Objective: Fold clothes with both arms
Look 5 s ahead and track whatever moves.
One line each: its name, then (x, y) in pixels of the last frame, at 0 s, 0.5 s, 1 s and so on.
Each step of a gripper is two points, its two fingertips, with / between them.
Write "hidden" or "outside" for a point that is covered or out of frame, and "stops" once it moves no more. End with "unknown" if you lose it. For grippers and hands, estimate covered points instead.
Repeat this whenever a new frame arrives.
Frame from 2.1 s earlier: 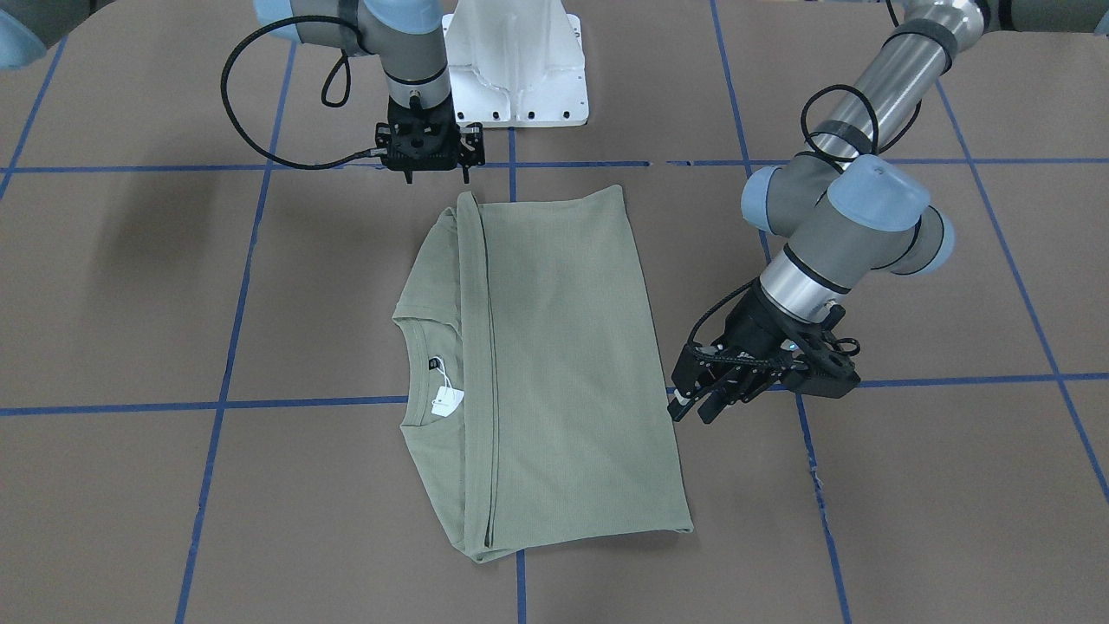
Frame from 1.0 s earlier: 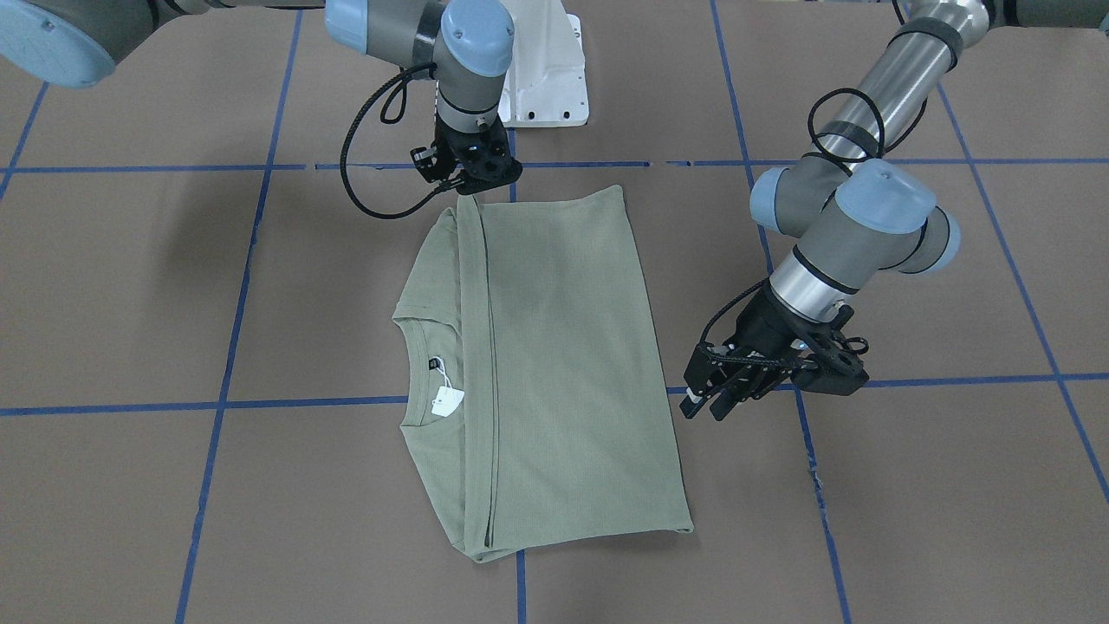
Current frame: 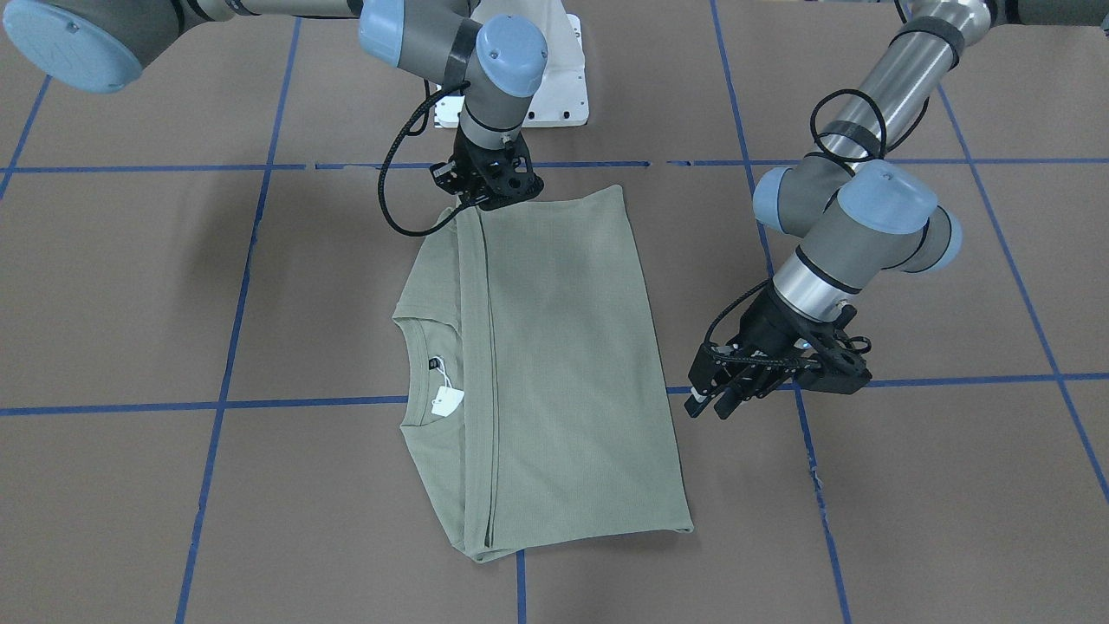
robot's left gripper: (717, 417)/(689, 414) (716, 416)/(688, 414) (714, 414)/(686, 412) (713, 414)/(685, 411) (712, 412)/(684, 410) (720, 398)/(692, 394) (724, 395)/(695, 390) stops
robot's right gripper: (473, 194)/(461, 197) (456, 199)/(456, 199) (414, 194)/(414, 194) (417, 190)/(402, 193) (430, 199)/(384, 207) (454, 274)/(394, 285) (472, 345)/(412, 359) (452, 372)/(391, 388) (415, 401)/(349, 417) (453, 344)/(387, 343) (467, 265)/(411, 248)

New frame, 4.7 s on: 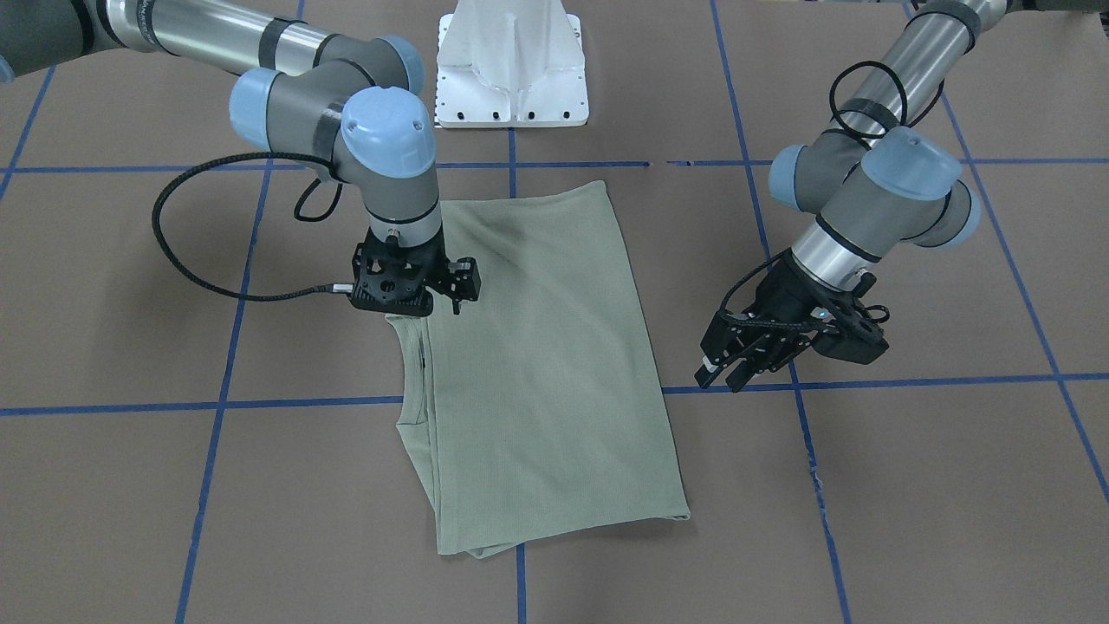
robot's left gripper: (728, 390)/(699, 385) (731, 388)/(702, 383) (731, 385)/(702, 381) (729, 382)/(699, 376) (728, 381)/(699, 375) (728, 380)/(699, 375) (728, 379)/(698, 373) (731, 361)/(702, 354) (692, 284)/(669, 281) (639, 230)/(616, 233) (616, 191)/(592, 198)
robot's right gripper: (456, 312)/(392, 304) (472, 243)/(421, 223) (466, 233)/(421, 211) (450, 238)/(410, 217) (443, 239)/(409, 219) (431, 233)/(424, 229) (436, 231)/(433, 229) (440, 224)/(437, 223) (440, 205)/(438, 203) stops

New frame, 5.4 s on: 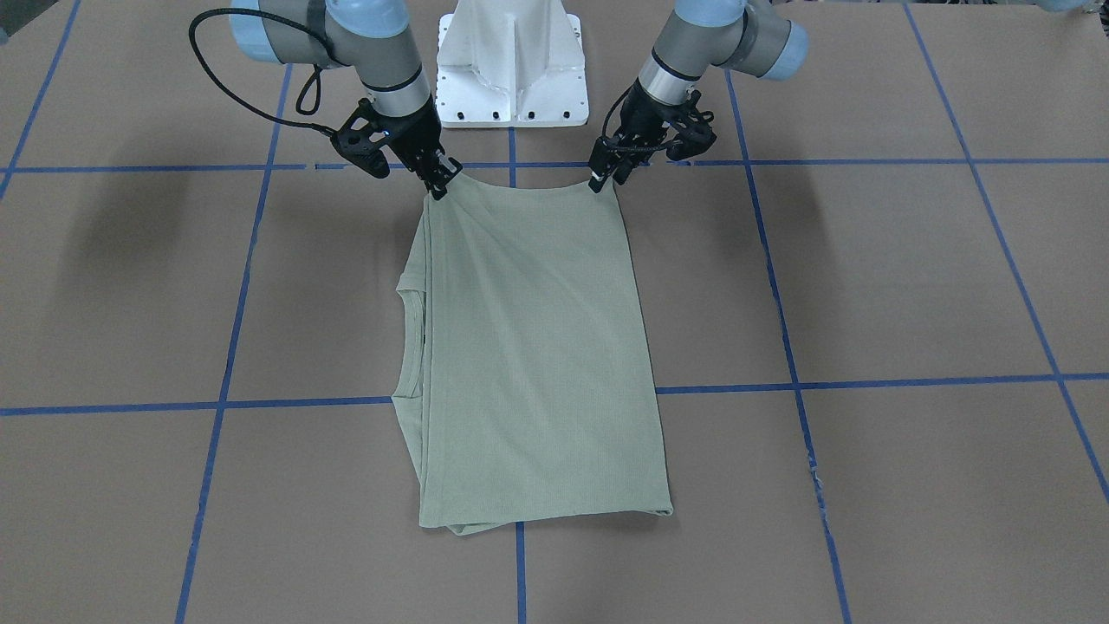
green T-shirt: (529, 355) (529, 355) (529, 353) (525, 338) (520, 320) (518, 323) (523, 360) stops
robot's left gripper: (614, 186)/(591, 192) (611, 187)/(595, 193) (601, 184)/(600, 185) (591, 133)/(590, 133) (581, 105)/(579, 105) (598, 216)/(597, 216) (629, 322)/(628, 322) (671, 425)/(661, 428) (738, 464)/(707, 468) (839, 438)/(805, 434) (1056, 415)/(1016, 403)
robot's right gripper: (440, 196)/(438, 194) (440, 196)/(438, 194) (439, 195)/(437, 194) (429, 164)/(427, 162) (422, 165)/(420, 164) (422, 269)/(419, 267) (441, 366)/(439, 364) (418, 433)/(407, 424) (329, 498)/(279, 473) (149, 509)/(84, 491) outside

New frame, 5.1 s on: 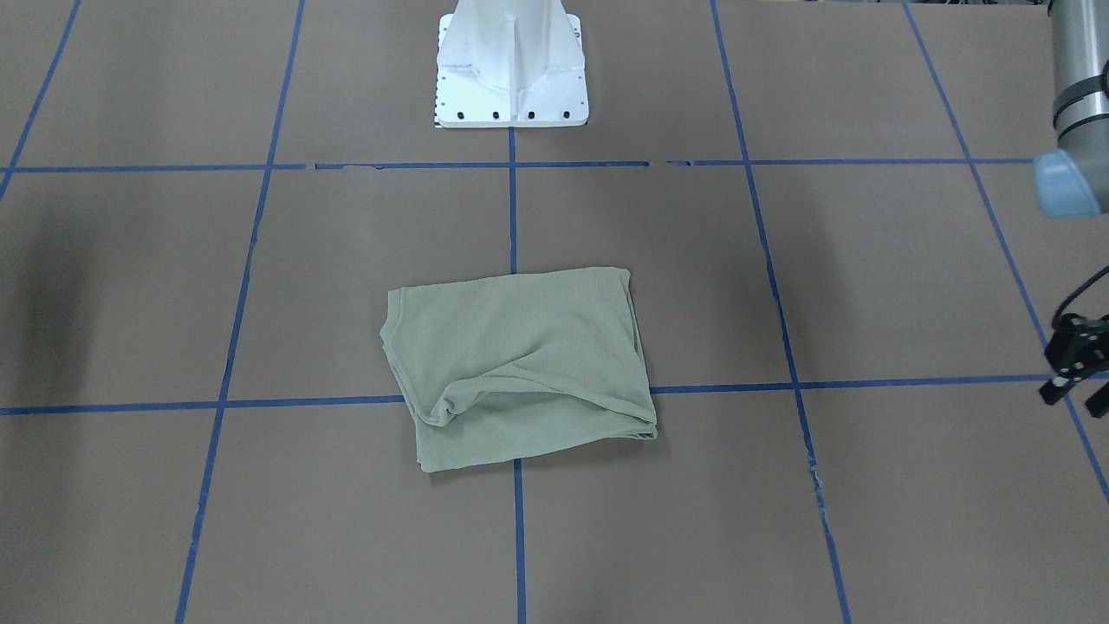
robot's left gripper: (1107, 411)/(1064, 399) outside outside outside outside outside outside outside outside stops

